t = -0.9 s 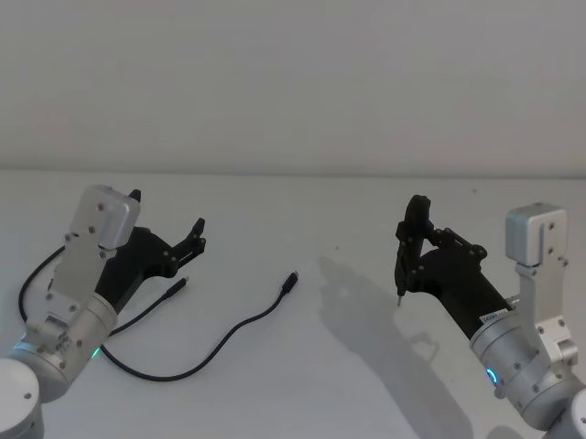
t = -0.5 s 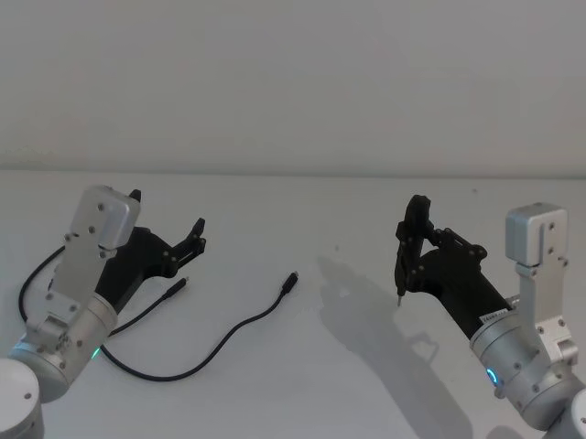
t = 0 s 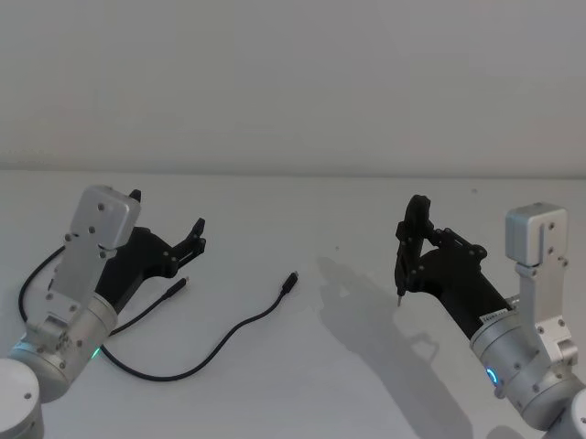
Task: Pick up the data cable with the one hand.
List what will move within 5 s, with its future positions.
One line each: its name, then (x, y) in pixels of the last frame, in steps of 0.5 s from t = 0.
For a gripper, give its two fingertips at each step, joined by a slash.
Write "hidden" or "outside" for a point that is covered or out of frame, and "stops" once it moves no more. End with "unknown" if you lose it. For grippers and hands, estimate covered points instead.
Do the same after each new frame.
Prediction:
left gripper: (136, 190)/(201, 219) (136, 190)/(201, 219) (168, 201)/(230, 233) (194, 228)/(250, 262) (206, 253)/(257, 291) (208, 264)/(254, 304) (224, 279)/(266, 321) (232, 290)/(273, 334) (233, 297)/(268, 333) (240, 306)/(258, 325) (244, 312)/(252, 320)

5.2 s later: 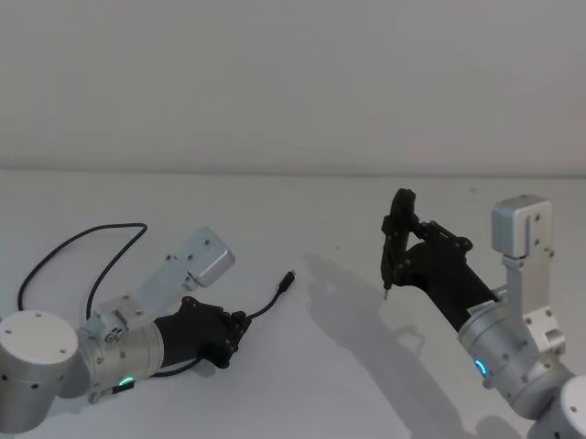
black tester pen: (396, 239) (357, 228) (334, 214) (314, 208) (300, 210) (294, 212) (295, 215) (296, 218) (296, 220) (296, 221) (296, 225)
right gripper: (389, 219)/(409, 217) (351, 209)/(370, 206) (328, 195)/(348, 192) (307, 189)/(326, 186) (292, 190)/(312, 187) (286, 192)/(305, 189) (287, 195)/(306, 192) (288, 198)/(307, 195) (288, 200)/(307, 197) (287, 201)/(307, 198) (287, 205)/(307, 202)

